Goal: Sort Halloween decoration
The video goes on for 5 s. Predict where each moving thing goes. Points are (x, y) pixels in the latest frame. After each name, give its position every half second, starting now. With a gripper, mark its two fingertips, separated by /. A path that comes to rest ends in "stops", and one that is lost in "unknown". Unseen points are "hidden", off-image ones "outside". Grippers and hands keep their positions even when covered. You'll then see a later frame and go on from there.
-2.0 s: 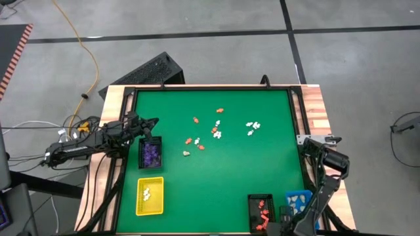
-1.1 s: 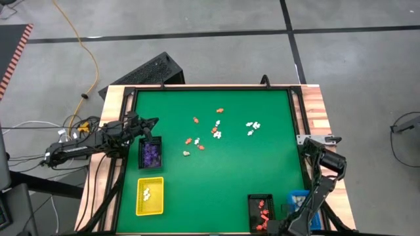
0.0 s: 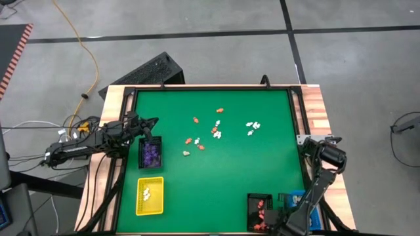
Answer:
blue basket of stones: (305, 210) (304, 210) (304, 210) (303, 210) (302, 210) (301, 210) (299, 210) (294, 210) (289, 208) stops
robot's right gripper: (283, 216)/(283, 214) (291, 205)/(291, 203) (305, 212)/(306, 209) (304, 215)/(306, 205) (292, 213)/(293, 204) (294, 209)/(295, 200) (291, 214)/(292, 206) (283, 213)/(284, 205) (278, 213)/(278, 204) (270, 203)/(270, 194) (241, 155)/(244, 147)

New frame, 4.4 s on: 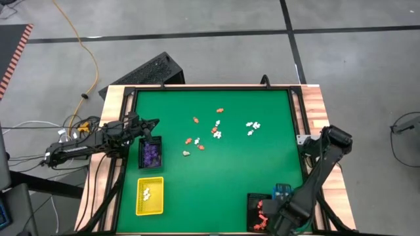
small orange decoration: (201, 147) (201, 147) (201, 147) (201, 147) (201, 147) (201, 147) hidden hidden hidden hidden (258, 214)
robot's right gripper: (280, 214)/(280, 205) (246, 160)/(249, 152) (216, 146)/(218, 139) (199, 153)/(201, 143) (200, 151)/(202, 143) (202, 149)/(202, 148) (213, 158)/(213, 157) (245, 192)/(245, 192) (261, 217)/(261, 216) (263, 220)/(266, 214) (242, 207)/(242, 201)

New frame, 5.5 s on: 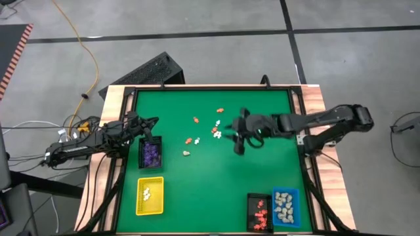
small orange decoration: (220, 110) (220, 110) (220, 110) (220, 110) (220, 110) (220, 110) (218, 113) (215, 120) (211, 127) (209, 131) hidden
robot's right gripper: (222, 137)/(224, 129) (222, 114)/(224, 105) (220, 113)/(219, 105) (221, 111)/(221, 104) (221, 114)/(220, 106) (222, 113)/(222, 110) (223, 111)/(223, 111) (218, 105)/(218, 104) (212, 114)/(212, 114) (212, 141)/(212, 141) (223, 171)/(223, 170)

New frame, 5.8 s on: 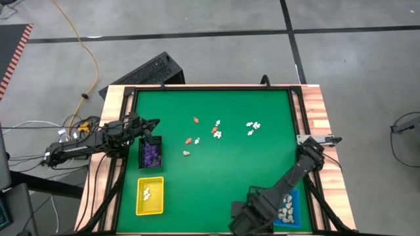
robot's right gripper: (255, 217)/(255, 216) (261, 221)/(261, 221) (262, 217)/(262, 216) (263, 211)/(263, 211) (262, 209)/(262, 208) (262, 212)/(264, 208) (250, 210)/(252, 205) (226, 170)/(226, 165) (212, 131)/(212, 126) (213, 127)/(213, 123) (212, 132)/(211, 128)

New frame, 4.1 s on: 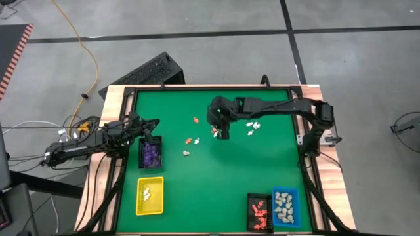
robot's right gripper: (211, 126)/(211, 122) (212, 129)/(212, 125) (212, 132)/(211, 128) (213, 129)/(212, 125) (207, 127)/(206, 123) (215, 130)/(211, 120) (216, 132)/(212, 124) (216, 133)/(212, 127) (214, 131)/(213, 129) (214, 131)/(214, 131) (211, 128)/(211, 128)

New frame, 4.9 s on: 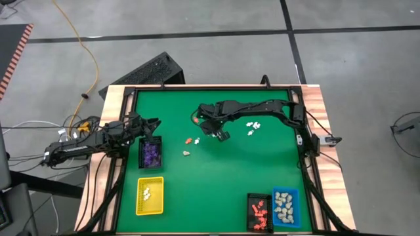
robot's right gripper: (212, 128)/(212, 128) (207, 138)/(207, 138) (220, 175)/(220, 175) (246, 207)/(246, 207) (262, 218)/(262, 218) (262, 216)/(265, 212) (242, 197)/(244, 190) (209, 164)/(207, 157) (193, 132)/(193, 125) (187, 118)/(189, 112) (193, 116)/(196, 111)

